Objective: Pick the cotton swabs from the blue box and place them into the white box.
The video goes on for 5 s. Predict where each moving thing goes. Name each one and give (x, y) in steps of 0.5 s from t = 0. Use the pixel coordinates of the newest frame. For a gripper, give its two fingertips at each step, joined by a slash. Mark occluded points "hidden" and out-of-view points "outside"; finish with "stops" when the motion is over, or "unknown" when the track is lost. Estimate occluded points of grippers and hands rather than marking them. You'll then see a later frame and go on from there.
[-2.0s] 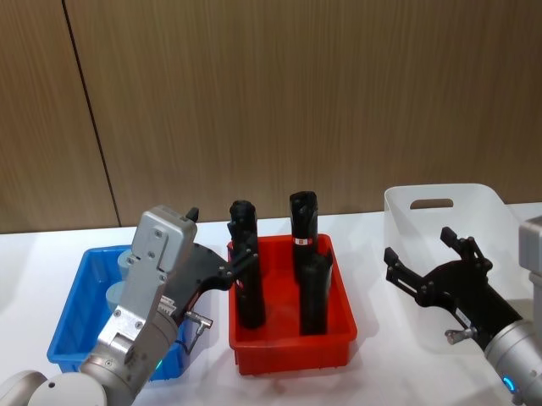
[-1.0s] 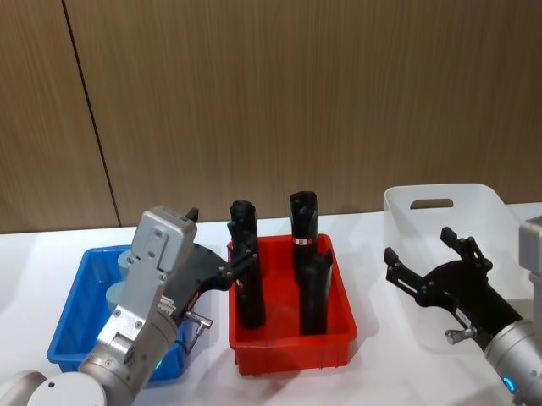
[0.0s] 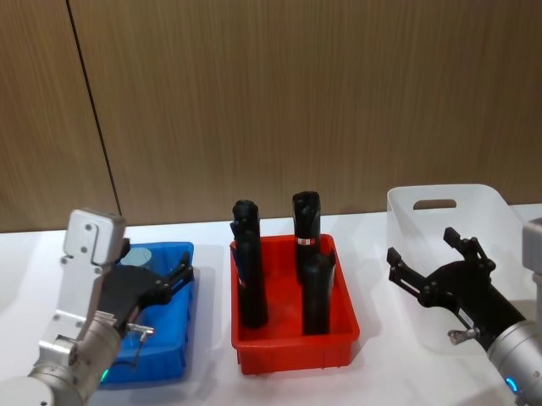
cotton swab jar with blue lid: (126, 308) (126, 308) (126, 308) (126, 308) (127, 308) (128, 307) (130, 306) (130, 294) (139, 269) (166, 255) (204, 263)
robot's left gripper: (123, 250)/(179, 262) (101, 272)/(155, 279) (98, 289)/(149, 293) (94, 293)/(143, 295) (93, 295)/(141, 295) (100, 298)/(145, 299) (113, 300)/(144, 300) (113, 286)/(145, 289) (122, 258)/(155, 266) (152, 242)/(184, 257) (190, 243)/(218, 266)

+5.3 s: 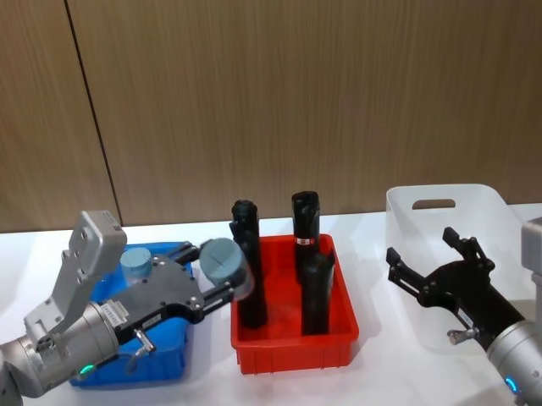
cotton swab jar with blue lid: (227, 268) (257, 291) (268, 308) (275, 319) stops
robot's left gripper: (212, 250)/(237, 276) (244, 269)/(264, 304) (262, 287)/(277, 328) (267, 293)/(280, 336) stops
robot's right gripper: (389, 250)/(444, 230) (389, 250)/(444, 230) (389, 250)/(444, 230) (387, 252)/(440, 231) (382, 266)/(430, 238) (376, 282)/(416, 246) (356, 304)/(388, 257) (327, 334)/(351, 278) (310, 351)/(330, 289) (297, 362)/(315, 296) (283, 363)/(300, 296)

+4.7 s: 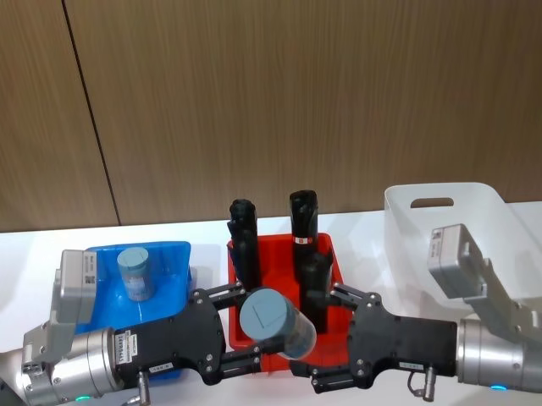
cotton swab jar with blue lid: (277, 323) (277, 323) (279, 323) (280, 323) (280, 323) (280, 322) (299, 301) (348, 254) (404, 215) (438, 208) (450, 215)
robot's left gripper: (268, 296)/(281, 340) (268, 296)/(281, 340) (268, 296)/(281, 340) (268, 296)/(281, 340) (268, 295)/(281, 341) (264, 286)/(283, 352) stops
robot's right gripper: (291, 363)/(309, 297) (279, 362)/(296, 294) (276, 360)/(293, 292) (277, 360)/(292, 297) (277, 354)/(287, 309) (278, 356)/(288, 311) (296, 329)/(310, 288) (343, 277)/(363, 244) (397, 229)/(422, 206) (436, 214)/(462, 200) (439, 234)/(464, 222)

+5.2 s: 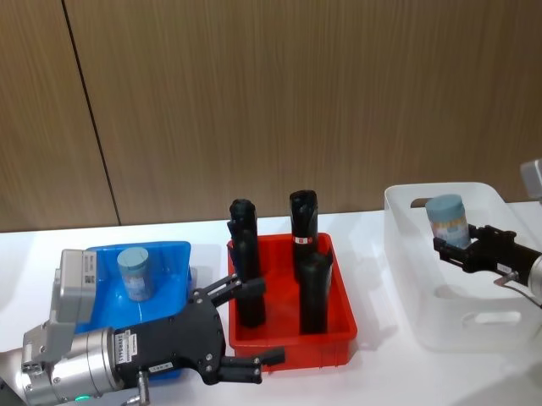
cotton swab jar with blue lid: (448, 222) (443, 254) (437, 286) stops
robot's left gripper: (264, 286)/(283, 352) (264, 286)/(283, 352) (264, 284)/(284, 349) (264, 268)/(292, 325) (258, 255)/(294, 303) (248, 242)/(290, 283) (232, 232)/(280, 267) (214, 223)/(265, 252) (196, 216)/(251, 242) stops
robot's right gripper: (437, 240)/(463, 227) (433, 245)/(472, 226) (431, 244)/(471, 224) (411, 250)/(453, 229) (395, 254)/(441, 232) (389, 251)/(442, 231) (390, 250)/(444, 230) (389, 250)/(444, 230) (389, 250)/(444, 230) (389, 250)/(444, 230) (383, 256)/(436, 235)

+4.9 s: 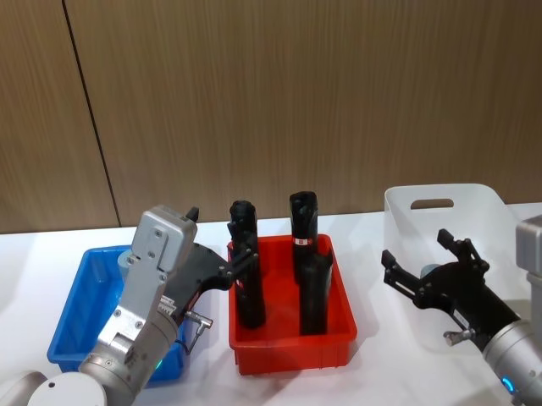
black garbage bag roll: (314, 295) (314, 295) (314, 295) (314, 295) (314, 295) (314, 295) (314, 294) (315, 287) (326, 257) (361, 204) (410, 173)
robot's right gripper: (386, 253)/(440, 233) (361, 275)/(409, 251) (335, 287)/(378, 261) (317, 285)/(358, 261) (308, 284)/(348, 262) (295, 280)/(335, 259) (290, 274)/(321, 257) (294, 262)/(316, 250) (307, 222)/(330, 211) (346, 168)/(372, 159) (397, 134)/(425, 126)

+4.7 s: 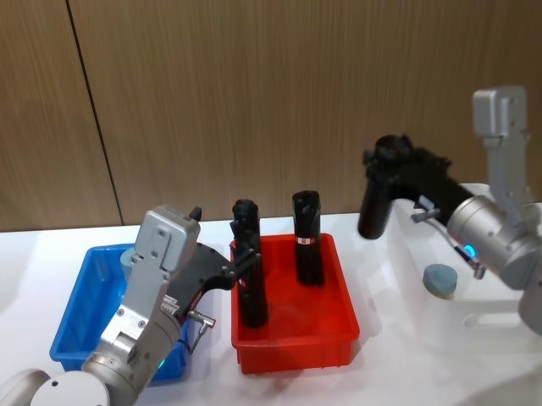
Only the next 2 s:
black garbage bag roll: (382, 185) (429, 165) (449, 176) (448, 205) (440, 232)
robot's right gripper: (366, 151)/(393, 142) (414, 131)/(442, 123) (435, 144)/(463, 136) (436, 159)/(467, 152) (427, 167)/(474, 156)

